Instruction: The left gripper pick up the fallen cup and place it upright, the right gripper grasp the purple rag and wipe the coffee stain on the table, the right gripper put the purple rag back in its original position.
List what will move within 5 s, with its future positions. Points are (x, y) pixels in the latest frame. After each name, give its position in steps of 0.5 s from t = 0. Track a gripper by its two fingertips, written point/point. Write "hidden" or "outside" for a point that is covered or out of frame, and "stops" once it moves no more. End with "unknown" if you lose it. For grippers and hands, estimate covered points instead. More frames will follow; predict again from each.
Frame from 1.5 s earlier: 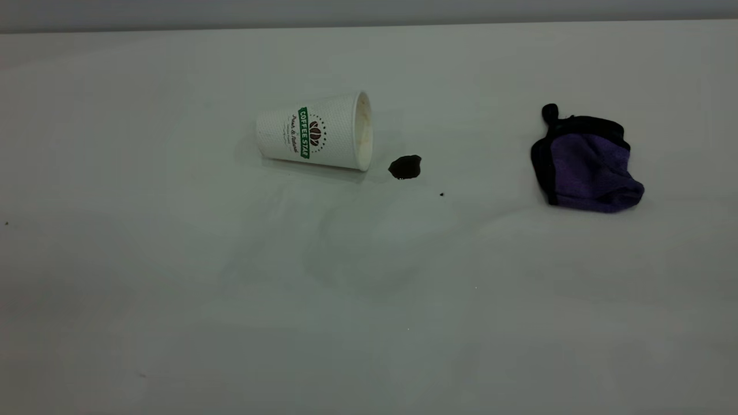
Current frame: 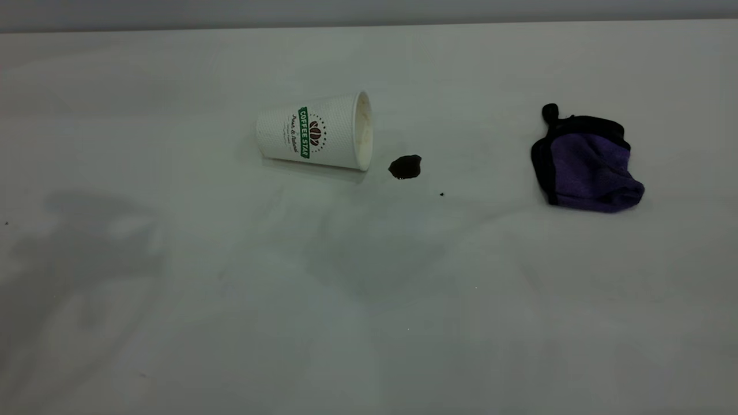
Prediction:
robot's left gripper: outside (198, 23)/(252, 36) (349, 54)/(397, 75) (381, 67)/(430, 88) (358, 67)/(408, 86) (367, 66)/(417, 83) (380, 54)/(428, 72) (354, 72)/(397, 92) (341, 81)/(383, 102) (328, 93)/(368, 115) (314, 91)/(354, 113)

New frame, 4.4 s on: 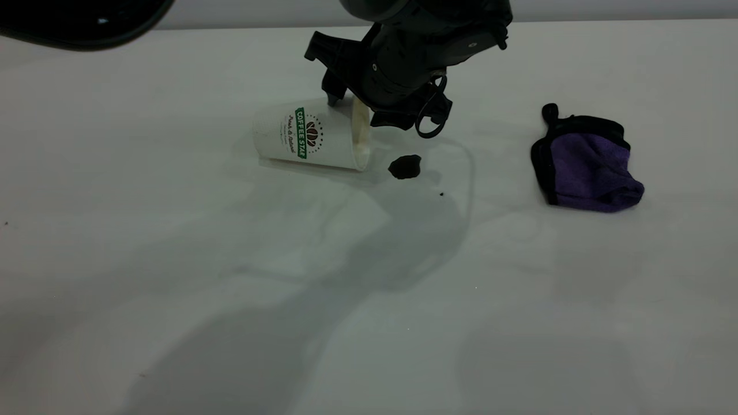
white paper coffee cup: (315, 133) (314, 132) (312, 129) (308, 120) (298, 103) (277, 90) (252, 91) (256, 101) stops
robot's left gripper: (332, 96)/(373, 117) (317, 90)/(357, 112) (310, 100)/(337, 116) (304, 86)/(304, 87) (330, 57)/(330, 57) (249, 60)/(250, 60) (225, 58)/(225, 58) (231, 74)/(234, 75) (219, 70)/(246, 80) (223, 36)/(252, 45) outside

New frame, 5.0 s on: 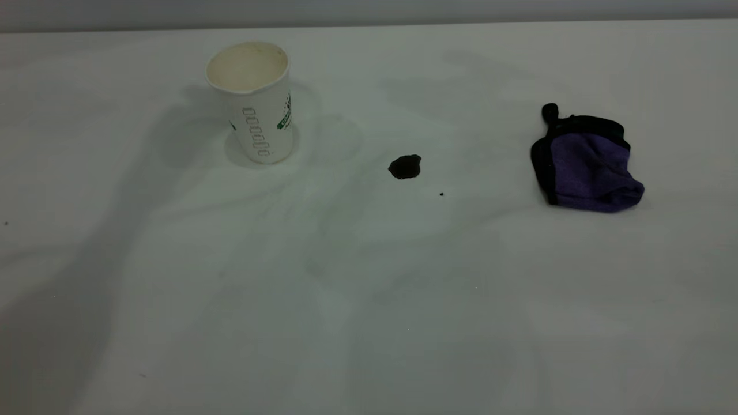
robot's right gripper: outside outside outside outside outside outside outside outside (651, 160)/(705, 155) (588, 156)/(633, 156) (585, 158)/(626, 152)

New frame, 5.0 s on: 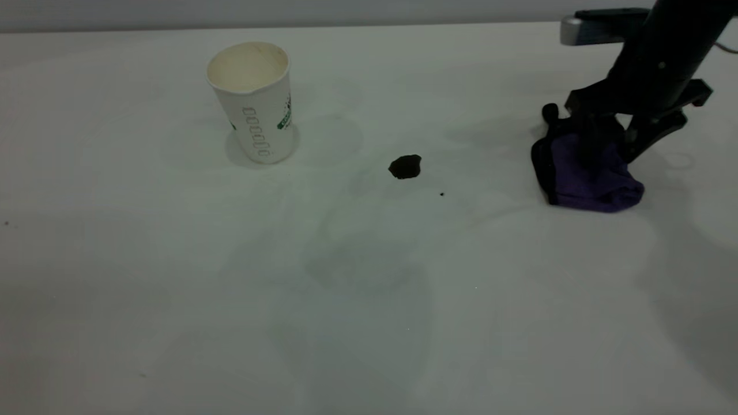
purple rag with black trim: (585, 163) (581, 164) (500, 154) (413, 194) (382, 212) (472, 182) (556, 155) (573, 157) stops
robot's right gripper: (582, 159)/(623, 153) (584, 172)/(606, 169) (502, 154)/(507, 152) (414, 156)/(419, 154) (349, 245)/(354, 242) (427, 206)/(433, 205) (574, 163)/(580, 163) (577, 155)/(598, 158) (597, 20)/(631, 23) outside outside

